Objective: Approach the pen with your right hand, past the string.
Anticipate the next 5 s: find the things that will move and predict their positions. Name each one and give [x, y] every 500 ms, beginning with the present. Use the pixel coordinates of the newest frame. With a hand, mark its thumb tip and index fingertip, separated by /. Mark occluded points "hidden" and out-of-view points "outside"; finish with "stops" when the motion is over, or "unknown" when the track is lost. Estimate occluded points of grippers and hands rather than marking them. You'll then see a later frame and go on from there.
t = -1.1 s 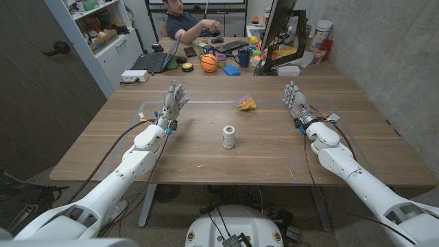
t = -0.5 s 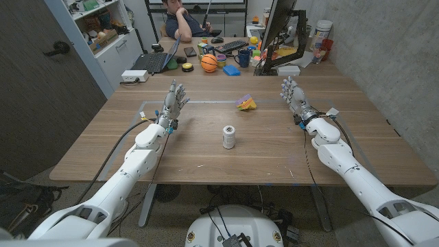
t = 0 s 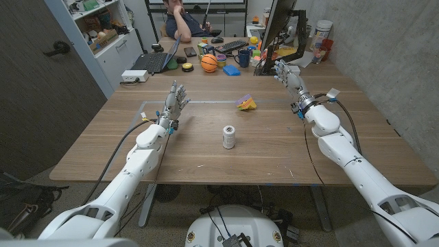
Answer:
left robot hand: [175, 81]/[182, 85] [175, 82]/[182, 86] [177, 82]/[184, 86] [178, 81]/[185, 85] [180, 79]/[189, 82] [183, 78]/[191, 81] stops
right robot hand: [282, 60]/[276, 62] [276, 47]/[278, 45] [267, 44]/[277, 25] [265, 35]/[280, 8] [271, 24]/[300, 0] [285, 22]/[314, 0] [299, 27]/[329, 0] [308, 39]/[334, 15] [310, 54]/[333, 33] [309, 65]/[328, 48] [307, 75]/[322, 61]

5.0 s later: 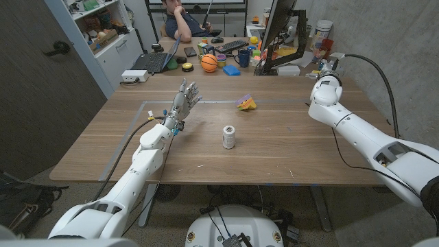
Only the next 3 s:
right robot hand: [307, 75]/[322, 61] [307, 81]/[321, 70] [308, 88]/[320, 80] [307, 97]/[318, 88] [306, 102]/[317, 94] [306, 103]/[316, 97] [307, 104]/[316, 98]
human hand on the left: [175, 10]/[182, 8] [175, 10]/[183, 8] [175, 10]/[183, 8] [178, 12]/[186, 11] [185, 10]/[193, 10] [198, 19]/[205, 21] [213, 36]/[219, 40]

